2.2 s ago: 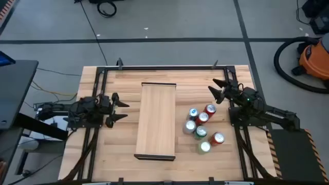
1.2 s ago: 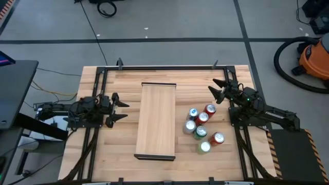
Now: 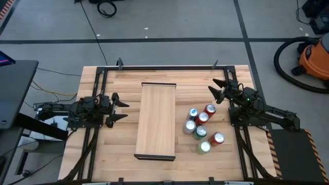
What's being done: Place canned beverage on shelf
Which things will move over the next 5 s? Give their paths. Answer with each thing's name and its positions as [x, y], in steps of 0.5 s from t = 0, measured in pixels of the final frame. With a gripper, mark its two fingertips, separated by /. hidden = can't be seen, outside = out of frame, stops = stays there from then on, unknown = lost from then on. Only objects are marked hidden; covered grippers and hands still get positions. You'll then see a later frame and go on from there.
robot's left gripper: [129, 106]/[128, 115] [129, 105]/[127, 115] [126, 102]/[124, 112] [125, 101]/[123, 109] [123, 91]/[123, 99] [132, 86]/[134, 95] [137, 87]/[139, 96] stops
robot's right gripper: [208, 86]/[213, 79] [208, 86]/[213, 79] [209, 85]/[213, 79] [209, 85]/[212, 80] [209, 87]/[211, 80] [200, 90]/[204, 82] [201, 95]/[206, 86] [205, 99]/[209, 89] [211, 102]/[216, 92] [213, 103]/[219, 94] [213, 116]/[216, 104]

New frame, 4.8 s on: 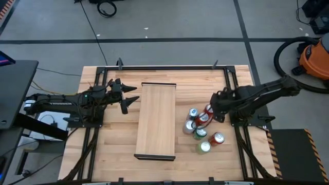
red soda can: [209, 112] [209, 112] [209, 112] [209, 112] [209, 111] [207, 106] [201, 101] [194, 97] [185, 95] [176, 97] [170, 98]
robot's right gripper: [214, 113]/[218, 102] [212, 117]/[214, 103] [209, 116]/[210, 103] [208, 117]/[208, 105] [208, 116]/[208, 105] [207, 111]/[206, 100] [203, 107]/[203, 95] [196, 102]/[195, 90] [187, 102]/[184, 89] [178, 105]/[173, 93] [172, 99]/[169, 87]

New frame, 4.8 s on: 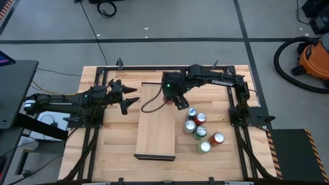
red soda can: [171, 98] [169, 98] [167, 99] [166, 100] [166, 100] [166, 100] [166, 99] [166, 98] [167, 98] [163, 100] [159, 99]
robot's left gripper: [137, 90]/[140, 98] [149, 93]/[150, 103] [162, 90]/[164, 104] [166, 96]/[166, 109] [166, 100]/[166, 111] [167, 98]/[166, 109] [166, 96]/[166, 107] [164, 93]/[166, 104] [163, 94]/[166, 105] [159, 95]/[163, 105] [156, 96]/[161, 106]
robot's right gripper: [173, 101]/[169, 90] [171, 100]/[167, 88] [172, 102]/[166, 90] [171, 106]/[165, 95] [170, 108]/[163, 96] [169, 107]/[161, 93] [170, 103]/[164, 87] [175, 97]/[172, 79] [185, 91]/[185, 73] [189, 93]/[193, 76] [191, 99]/[195, 84]

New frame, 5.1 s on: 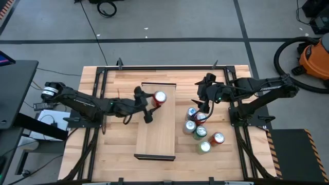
red soda can: [159, 99] [148, 91] [146, 89] [146, 87] [147, 88] [148, 89] stops
robot's left gripper: [155, 94]/[160, 104] [144, 89]/[150, 97] [143, 88]/[149, 96] [143, 86]/[149, 94] [145, 87]/[151, 95] [145, 87]/[152, 98] [141, 86]/[148, 97] [138, 92]/[143, 106] stops
robot's right gripper: [191, 100]/[195, 85] [187, 101]/[191, 86] [185, 101]/[190, 86] [183, 101]/[188, 86] [183, 101]/[188, 86] [183, 101]/[189, 87] [183, 101]/[189, 87] [183, 108]/[186, 94] [188, 116]/[188, 102] [190, 117]/[189, 105] [190, 115]/[189, 106]

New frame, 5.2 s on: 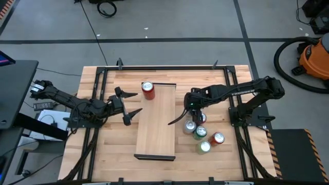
slim silver and blue can: [192, 114] [187, 101] [181, 94] [172, 92] [169, 92] stops
robot's right gripper: [190, 112]/[190, 103] [188, 103]/[188, 93] [183, 96]/[184, 85] [173, 95]/[173, 84] [168, 94]/[167, 84] [170, 95]/[168, 83] [169, 94]/[168, 80] [173, 91]/[173, 78] [175, 93]/[177, 81] [168, 94]/[173, 82] [167, 94]/[169, 82]

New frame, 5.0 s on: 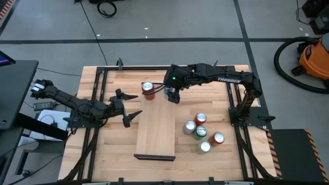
robot's right gripper: [167, 94]/[169, 82] [167, 93]/[169, 81] [167, 92]/[168, 83] [167, 94]/[165, 85] [167, 94]/[164, 85] [167, 94]/[164, 83] [171, 96]/[168, 82] [176, 95]/[175, 80] [182, 97]/[184, 83] [183, 121]/[182, 107] [187, 130]/[186, 116]

